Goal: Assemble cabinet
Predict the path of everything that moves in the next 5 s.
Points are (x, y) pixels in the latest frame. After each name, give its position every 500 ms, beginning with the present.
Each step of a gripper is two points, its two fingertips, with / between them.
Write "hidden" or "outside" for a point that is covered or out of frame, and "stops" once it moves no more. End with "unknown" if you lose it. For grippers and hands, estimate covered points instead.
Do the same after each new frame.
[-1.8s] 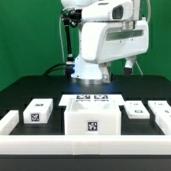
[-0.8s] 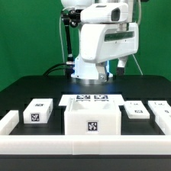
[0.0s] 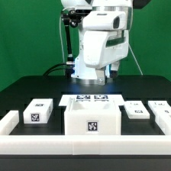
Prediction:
white open cabinet body: (92, 118) (92, 118) (92, 118) (92, 118) (92, 118) (92, 118) (92, 117) (95, 117) (99, 119) (114, 122) (136, 124)
gripper: (103, 83)/(112, 78) (103, 86)/(111, 80) (100, 89)/(107, 83) (104, 91)/(102, 84) (104, 100)/(102, 92) (100, 111)/(99, 101) (99, 108)/(99, 105) (99, 107)/(99, 106) (99, 108)/(99, 107) (122, 113)/(122, 113) (137, 115)/(137, 114)

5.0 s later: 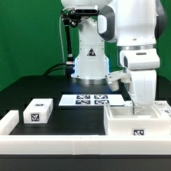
white open cabinet body: (136, 124) (141, 124) stops
gripper: (137, 115)/(137, 114) (142, 115)/(142, 114) (143, 117)/(140, 112) (144, 119)/(138, 110) (144, 119)/(138, 110) (149, 95)/(143, 89) (159, 95)/(154, 89) (161, 99)/(156, 93) (164, 108)/(160, 101) (163, 107)/(161, 103) (162, 106)/(162, 105)

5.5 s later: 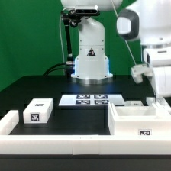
white door panel with handle: (161, 106) (147, 95) (141, 95) (140, 97) (140, 96) (139, 96) (139, 97) (138, 97) (141, 98) stops
gripper: (160, 103)/(160, 102) (145, 88)/(144, 87) (142, 92)/(142, 91) (141, 93)/(141, 92) (141, 93)/(141, 92) (139, 92)/(138, 91) (140, 92)/(139, 92) (138, 93)/(138, 93) (140, 93)/(140, 92) stops

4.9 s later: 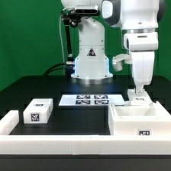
white door panel with handle: (140, 98) (141, 97) (142, 98) (142, 99) (144, 102) (146, 106) (149, 109) (151, 112) stops
gripper: (140, 94)/(139, 93) (140, 92)/(139, 92) (142, 93)/(142, 92) (143, 96)/(142, 95) (145, 99)/(144, 98) (147, 103)/(146, 102) (151, 107)/(150, 106) (150, 109)/(150, 108) (152, 107)/(148, 101) (151, 98)/(145, 90) (142, 95)/(137, 88)

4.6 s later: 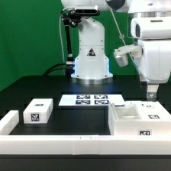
white door panel with handle: (137, 110) (137, 110) (137, 110) (137, 110) (137, 110) (137, 110) (137, 109) (134, 106) (130, 102) (126, 97) (121, 97)
gripper: (151, 98)/(145, 90) (140, 93)/(135, 87) (140, 94)/(135, 88) (143, 97)/(139, 90) (139, 101)/(136, 94) (139, 108)/(136, 100) (137, 108)/(136, 103) (137, 106)/(136, 105) (135, 104)/(135, 103) (126, 92)/(126, 91) (124, 93)/(124, 92)

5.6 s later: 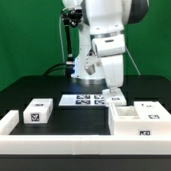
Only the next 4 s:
white door panel with handle: (114, 98) (119, 96) (120, 94) (117, 94) (118, 94) (118, 95) (119, 96) (122, 97) (121, 98)
gripper: (113, 93)/(113, 93) (117, 92)/(116, 91) (120, 90)/(120, 90) (116, 90)/(116, 89) (117, 90)/(117, 90) (117, 91)/(117, 90) (118, 92)/(118, 91) (121, 92)/(121, 92) (120, 93)/(120, 92)

